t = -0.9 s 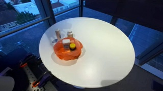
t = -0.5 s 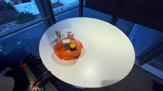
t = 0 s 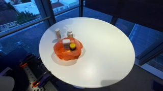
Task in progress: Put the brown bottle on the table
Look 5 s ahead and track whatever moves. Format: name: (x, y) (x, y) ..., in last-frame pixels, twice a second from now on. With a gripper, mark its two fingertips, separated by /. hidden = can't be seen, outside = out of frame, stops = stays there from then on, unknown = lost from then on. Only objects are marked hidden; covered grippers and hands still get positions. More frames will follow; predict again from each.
gripper: outside outside outside (60, 2)/outside (67, 17)/(65, 11) (68, 19)/(65, 13) (70, 25)/(68, 18) (73, 37)/(71, 29) (75, 45)/(73, 37) (73, 50)/(72, 42) (72, 51)/(72, 46)

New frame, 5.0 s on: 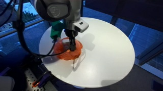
brown bottle with yellow cap: (73, 49) (74, 45) (74, 36) (74, 26) (77, 30) (80, 34) (81, 37) (81, 38) stops
gripper: (72, 51)/(72, 46) (73, 45)/(72, 41) (72, 32)/(71, 28) (73, 23)/(73, 20) (78, 26)/(77, 23) (80, 32)/(79, 29) (81, 35)/(80, 32) (82, 36)/(81, 33) (82, 37)/(80, 34) (82, 36)/(79, 30) (79, 29)/(74, 24)

